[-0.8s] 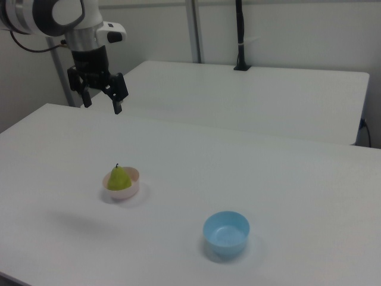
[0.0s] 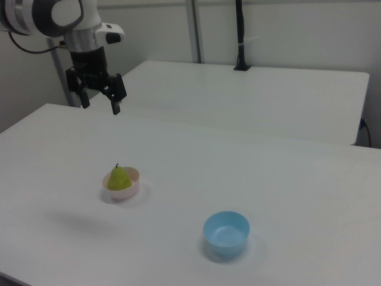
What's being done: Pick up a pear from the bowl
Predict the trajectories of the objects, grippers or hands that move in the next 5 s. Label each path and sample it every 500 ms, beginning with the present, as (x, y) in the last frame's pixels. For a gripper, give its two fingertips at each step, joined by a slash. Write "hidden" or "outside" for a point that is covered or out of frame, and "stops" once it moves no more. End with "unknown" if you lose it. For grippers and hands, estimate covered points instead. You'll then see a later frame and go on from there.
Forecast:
green pear: (119, 181) (119, 181) (119, 181) (119, 181) (118, 174) (115, 163) (117, 149) (134, 129) (162, 146) (189, 167) (195, 174)
gripper: (116, 113)/(89, 107) (121, 126)/(91, 127) (129, 148)/(102, 150) (134, 171)/(108, 171) (129, 178)/(108, 178) (126, 177)/(111, 176) (123, 145)/(108, 145) (140, 125)/(125, 125) (181, 142)/(164, 141) (200, 168)/(184, 166) (213, 182)/(197, 180)

